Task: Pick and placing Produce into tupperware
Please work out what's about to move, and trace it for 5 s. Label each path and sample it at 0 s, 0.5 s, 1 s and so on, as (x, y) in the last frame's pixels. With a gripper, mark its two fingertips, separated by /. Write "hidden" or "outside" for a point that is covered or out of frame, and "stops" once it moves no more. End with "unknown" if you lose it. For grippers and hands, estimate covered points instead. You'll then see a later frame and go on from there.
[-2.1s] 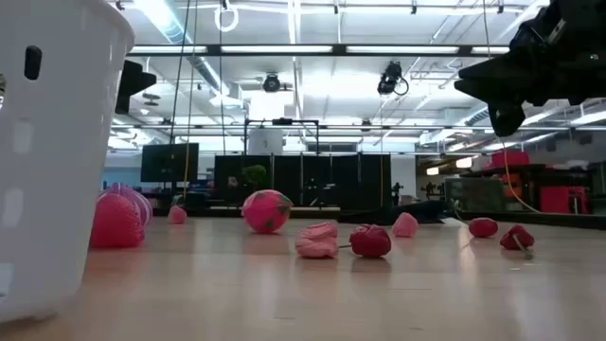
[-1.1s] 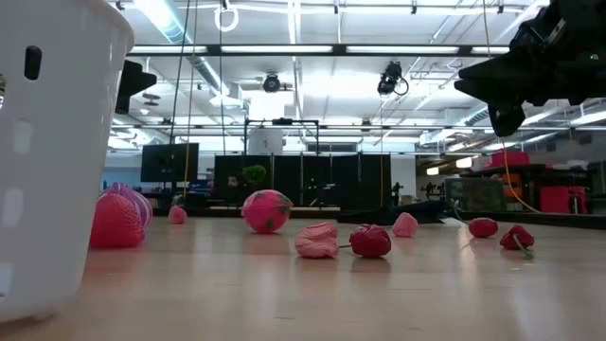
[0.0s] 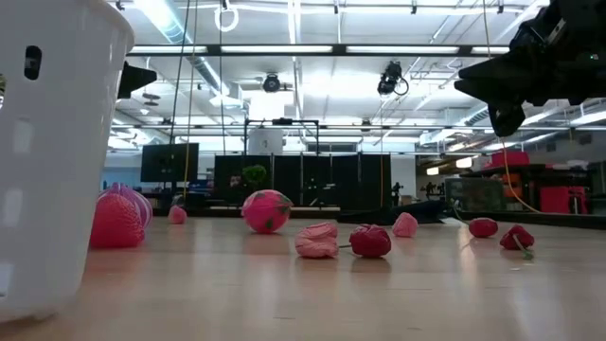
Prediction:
red rose bud: (483, 227) (483, 227) (483, 227) (483, 227) (483, 227) (483, 227) (483, 227) (487, 227) (495, 227) (504, 227) (470, 191)
robot's left gripper: (152, 72)/(139, 69) (151, 31)/(139, 20) (151, 33)/(138, 12) (153, 37)/(142, 19) (154, 32)/(145, 17) (156, 33)/(149, 20) stops
robot's right gripper: (458, 76)/(453, 86) (458, 76)/(453, 86) (458, 74)/(453, 84) (453, 52)/(449, 63) (473, 167)/(471, 176) (476, 200)/(472, 207) (454, 192)/(450, 203) (453, 228)/(453, 229) (451, 222)/(451, 224) (463, 230)/(463, 230) (449, 217)/(449, 217)

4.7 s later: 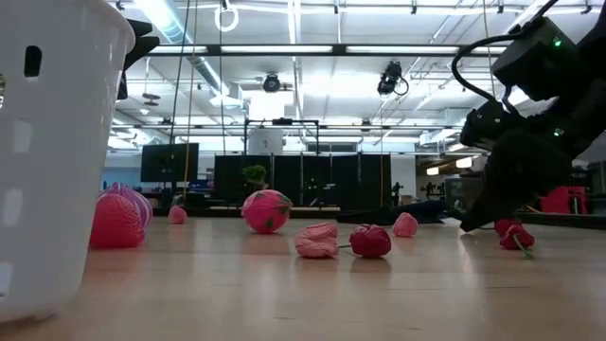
red rose bud: (507, 227) (445, 167) hidden hidden hidden hidden hidden hidden hidden hidden hidden
robot's left gripper: (156, 36)/(150, 23) (156, 36)/(150, 24) (156, 32)/(150, 19) (156, 32)/(150, 19) (156, 33)/(150, 20) (156, 35)/(150, 21) (153, 37)/(149, 23) (155, 115)/(159, 110) (162, 186)/(166, 185) (168, 204)/(175, 207) (170, 200)/(180, 204)
robot's right gripper: (463, 230)/(463, 231) (403, 153)/(403, 153) outside outside outside outside (319, 26)/(317, 40) (403, 126)/(410, 126) (425, 143)/(432, 146) (410, 135)/(418, 137) (409, 136)/(417, 139)

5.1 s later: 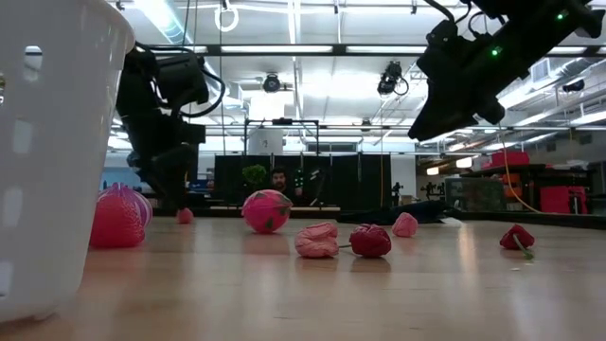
pink rose bud: (185, 215) (185, 215) (186, 215) (186, 215) (186, 215) (188, 216) (213, 184) (148, 109) hidden hidden hidden
white perforated plastic basket: (52, 156) (52, 156) (52, 156) (52, 156) (52, 156) (52, 156) (52, 156) (52, 156) (70, 126) (95, 112) (117, 159)
robot's left gripper: (171, 200)/(181, 204) (184, 197)/(194, 198) (182, 197)/(193, 199) (181, 198)/(193, 199) (173, 214)/(185, 217) (181, 219)/(191, 221) (211, 193)/(213, 193) (174, 107)/(170, 100) outside outside (19, 87)/outside
robot's right gripper: (409, 137)/(417, 139) (409, 137)/(418, 141) (409, 138)/(418, 141) (410, 137)/(418, 140) (411, 136)/(418, 140) (411, 136)/(418, 140) (411, 136)/(418, 140) (412, 137)/(420, 141) (412, 138)/(420, 141) (417, 144)/(422, 147) (425, 148)/(425, 151)

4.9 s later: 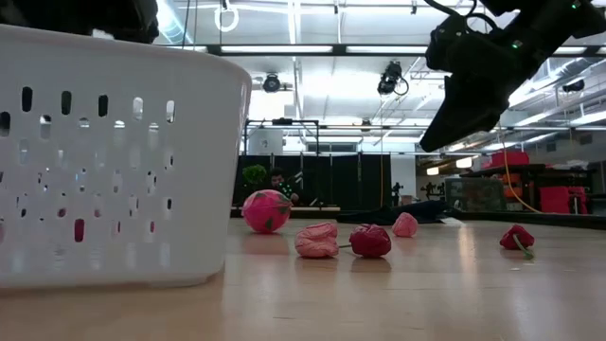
pink rose bud: (405, 225) (405, 225) (405, 225) (403, 220) (380, 163) (285, 24) (151, 21) hidden hidden hidden hidden
robot's left gripper: (2, 113)/outside (161, 35)/outside (226, 79)/(210, 56) (230, 85)/(218, 65) (229, 87)/(217, 67) (250, 73)/(241, 58) (256, 90)/(255, 79) (250, 101)/(250, 93) stops
robot's right gripper: (422, 146)/(424, 150) (433, 149)/(429, 155) (409, 217)/(403, 215) (404, 240)/(401, 236) (381, 172)/(382, 176) (265, 3)/(266, 21) (127, 43)/(135, 64) (189, 58)/(197, 80) (442, 120)/(427, 126) (524, 217)/(501, 212) (538, 258)/(512, 248)

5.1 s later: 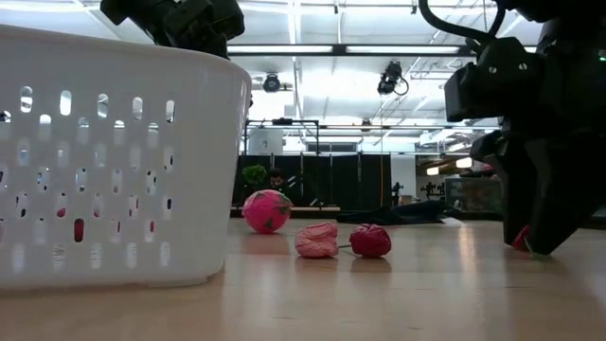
red rose with green stem: (527, 241) (442, 191) (306, 81) (161, 139) (116, 224) (123, 230) stops
robot's left gripper: (250, 101)/(250, 94) (251, 99)/(250, 93) (258, 94)/(259, 89) (263, 95)/(264, 91) (259, 100)/(260, 95) (245, 105)/(239, 102) (262, 140)/(246, 139) (269, 163)/(250, 167) (273, 167)/(251, 172) (280, 187)/(258, 198) (282, 208)/(261, 218)
robot's right gripper: (536, 259)/(512, 249) (476, 239)/(471, 236) (282, 38)/(283, 43) (149, 51)/(154, 57) (188, 69)/(195, 85) (358, 87)/(356, 95) (406, 102)/(407, 97) (448, 97)/(449, 98) (464, 103)/(465, 113) stops

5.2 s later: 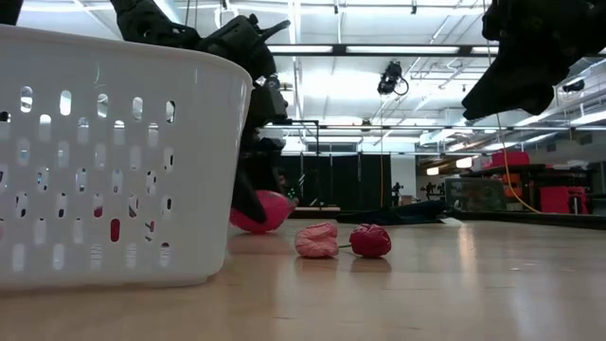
pink dragon fruit: (260, 211) (258, 210) (262, 121) (165, 39) (80, 158) (116, 210) (123, 210) stops
robot's left gripper: (283, 207)/(263, 217) (281, 207)/(268, 213) (291, 120)/(281, 112) (212, 53)/outside (142, 145)/(83, 101) (169, 143)/(103, 93) (199, 76)/(153, 44) (149, 117)/(130, 113) (108, 179)/(79, 179) (126, 189)/(91, 189) (139, 189)/(101, 186)
robot's right gripper: (463, 106)/(464, 117) (463, 106)/(464, 117) (463, 106)/(464, 117) (463, 106)/(464, 117) (464, 106)/(465, 117) (465, 106)/(466, 117) (464, 106)/(465, 117) (464, 108)/(465, 119) (465, 114)/(466, 124) (450, 109)/(458, 121) (447, 110)/(455, 120)

